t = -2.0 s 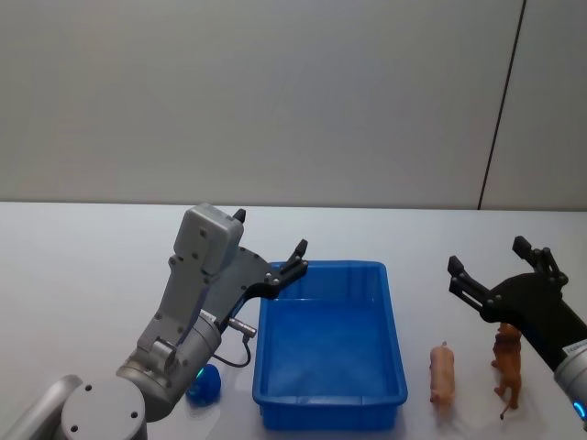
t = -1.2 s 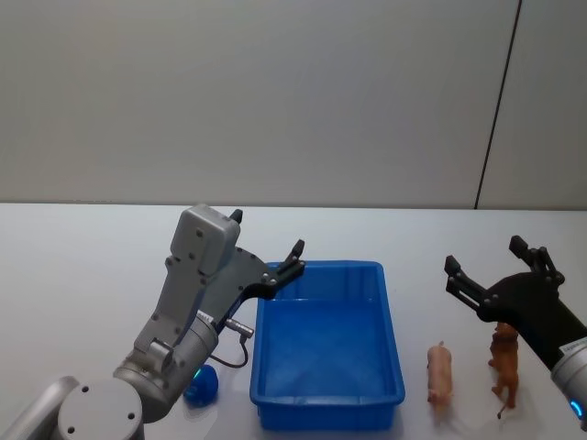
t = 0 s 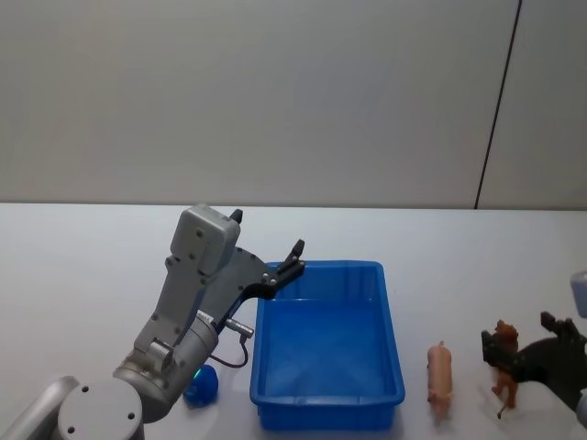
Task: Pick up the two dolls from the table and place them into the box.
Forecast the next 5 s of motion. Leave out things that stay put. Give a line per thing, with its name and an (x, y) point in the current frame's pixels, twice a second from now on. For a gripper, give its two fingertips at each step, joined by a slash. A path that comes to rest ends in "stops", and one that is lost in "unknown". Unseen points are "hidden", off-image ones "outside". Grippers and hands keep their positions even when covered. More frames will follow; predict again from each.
brown toy lion: (505, 364) (505, 364) (506, 361) (504, 340) (450, 319) (397, 297) (359, 302) (337, 338) (321, 364) stops
robot's right gripper: (486, 330)/(542, 311) (487, 364)/(539, 347) (494, 372)/(524, 362) (505, 351)/(520, 347) (482, 305)/(497, 299) (410, 288)/(423, 280) (346, 309)/(368, 292) (342, 309)/(384, 278) (384, 318)/(431, 289) (408, 355)/(456, 327) (413, 374)/(461, 346)

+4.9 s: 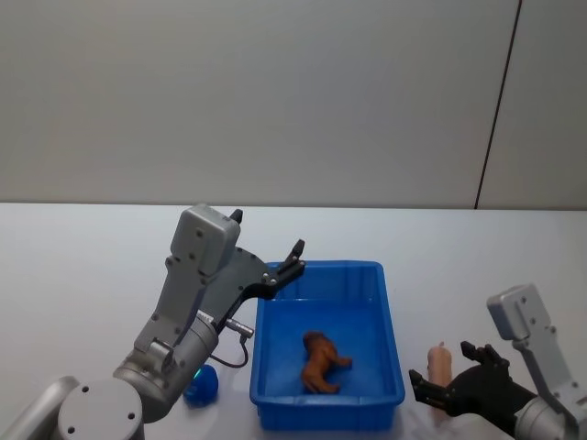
pink toy pig: (441, 379) (441, 379) (440, 373) (446, 353) (438, 312) (389, 296) (365, 338) (361, 349) stops
robot's left gripper: (237, 218)/(294, 246) (237, 218)/(294, 246) (237, 218)/(294, 246) (237, 218)/(294, 246) (237, 218)/(294, 246) (237, 218)/(294, 246) (237, 218)/(294, 246) (237, 218)/(294, 246) (236, 220)/(293, 248) (212, 252)/(270, 278) (182, 311)/(240, 333)
robot's right gripper: (413, 370)/(461, 342) (408, 383)/(456, 357) (417, 381)/(449, 366) (435, 364)/(454, 356) (430, 318)/(450, 311) (384, 302)/(403, 292) (336, 313)/(368, 293) (354, 310)/(402, 280) (393, 313)/(442, 283) (406, 315)/(454, 284) (409, 315)/(458, 284)

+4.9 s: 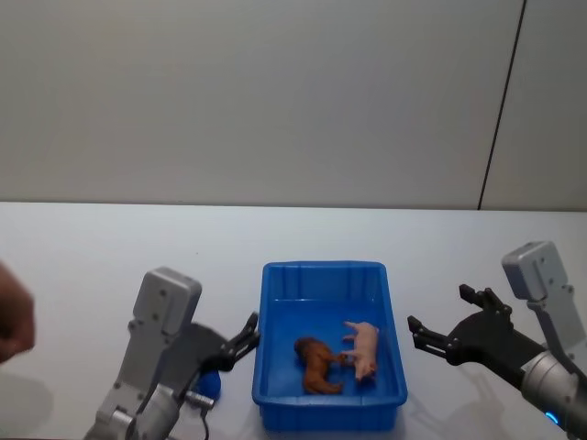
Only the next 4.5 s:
blue toy duck: (201, 385) (201, 385) (201, 385) (201, 385) (201, 385) (203, 385) (210, 376) (217, 346) (244, 308) (284, 323)
robot's left gripper: (187, 300)/(245, 322) (167, 347)/(224, 369) (162, 379)/(217, 402) (160, 382)/(212, 405) (159, 373)/(209, 397) (183, 377)/(221, 397) (198, 380)/(223, 394) (206, 340)/(226, 352) (238, 293)/(253, 305) (271, 261)/(305, 290)

